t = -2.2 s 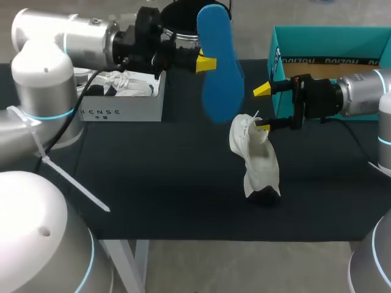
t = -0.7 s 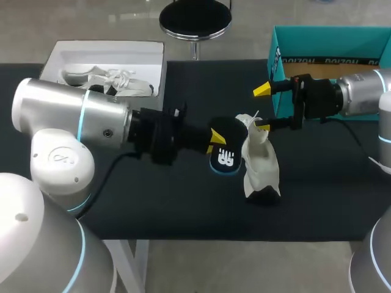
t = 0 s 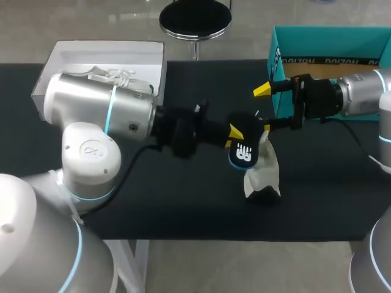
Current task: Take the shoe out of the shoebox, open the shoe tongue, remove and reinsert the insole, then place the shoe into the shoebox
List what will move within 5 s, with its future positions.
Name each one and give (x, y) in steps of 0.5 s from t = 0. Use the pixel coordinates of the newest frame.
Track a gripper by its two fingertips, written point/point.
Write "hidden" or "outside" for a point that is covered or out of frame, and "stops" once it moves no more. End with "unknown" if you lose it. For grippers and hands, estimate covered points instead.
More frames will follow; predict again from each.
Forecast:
black and blue insole: (244, 139) (249, 128) (247, 126) (247, 129) stops
robot's left gripper: (242, 139)/(241, 140) (247, 133)/(246, 135) (244, 132)/(244, 133) (230, 110)/(223, 135) (203, 82)/(189, 115) (203, 83)/(183, 111) (223, 68)/(191, 87) (227, 77)/(192, 88) (232, 74)/(197, 87) (206, 72)/(172, 88) (158, 98)/(134, 121)
robot's right gripper: (254, 95)/(255, 123) (254, 105)/(254, 114) (254, 108)/(254, 110) stops

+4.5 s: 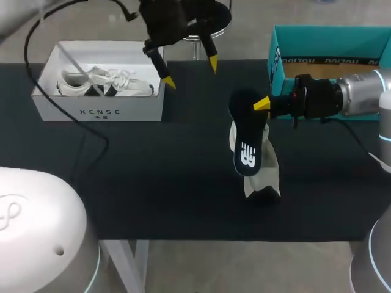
robot's left gripper: (210, 71)/(176, 86) (160, 96)/(135, 119) (163, 110)/(151, 139) (201, 120)/(187, 147) (224, 121)/(212, 147) (241, 115)/(232, 143) (248, 121)/(246, 131) (250, 125)/(250, 126) (248, 123)/(247, 125) (246, 122)/(245, 124) (243, 123)/(242, 124)
robot's right gripper: (254, 108)/(254, 110) (254, 108)/(254, 110) (254, 108)/(254, 110) (254, 108)/(254, 110) (254, 108)/(254, 110) (254, 108)/(254, 110) (254, 108)/(254, 110) (254, 108)/(254, 111) (294, 101)/(295, 121) (335, 104)/(343, 124) (334, 113)/(356, 122)

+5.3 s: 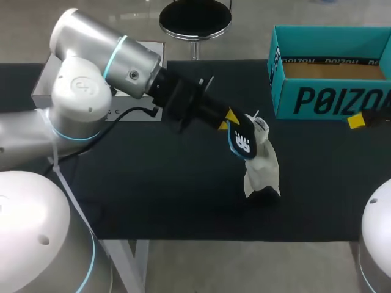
black and blue insole: (241, 133) (242, 141) (245, 151) (257, 165) (263, 170) (263, 169) (264, 168) (263, 164) (260, 154) (261, 155) (261, 157)
robot's left gripper: (238, 125)/(237, 127) (239, 131)/(238, 133) (240, 149)/(239, 150) (258, 172)/(257, 174) (262, 162)/(261, 163) (262, 168)/(261, 169) (264, 168)/(263, 170) (266, 167)/(265, 168) (259, 157)/(258, 159) (262, 157)/(261, 158) (262, 159)/(261, 161)
robot's right gripper: (349, 124)/(368, 122) (342, 130)/(357, 115) (339, 125)/(354, 111) stops

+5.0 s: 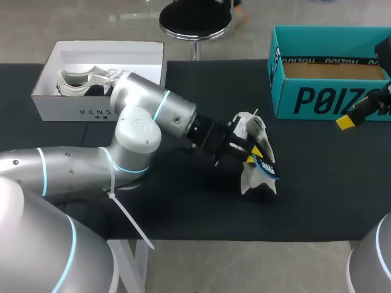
robot's left gripper: (262, 159)/(261, 161) (258, 156)/(257, 157) (263, 146)/(254, 163) (261, 158)/(260, 160) (262, 155)/(261, 157) (266, 157)/(265, 158) (272, 156)/(271, 157) (269, 157)/(268, 158) (260, 158)/(259, 159) (255, 160)/(254, 161) (255, 151)/(253, 161)

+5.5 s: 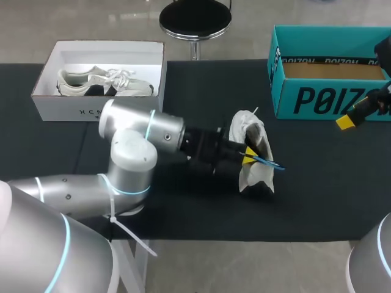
robot's left gripper: (257, 158)/(256, 159) (253, 149)/(252, 150) (253, 150)/(253, 152) (259, 148)/(255, 156) (259, 151)/(258, 153) (257, 151)/(257, 152) (263, 151)/(262, 153) (263, 155)/(262, 157) (261, 151)/(260, 153) (263, 142)/(256, 156) (263, 147)/(259, 155)

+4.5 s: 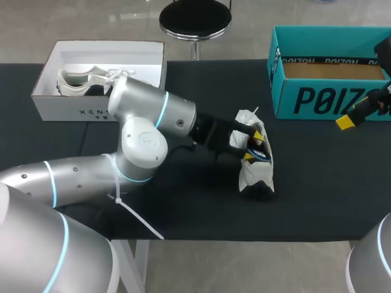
robot's left gripper: (263, 142)/(256, 156) (263, 147)/(259, 155) (260, 150)/(259, 151) (259, 149)/(259, 151) (269, 137)/(255, 156) (265, 134)/(247, 152) (256, 152)/(255, 152) (233, 154)/(233, 154) (241, 161)/(241, 161) (249, 159)/(249, 159) (255, 161)/(255, 161)

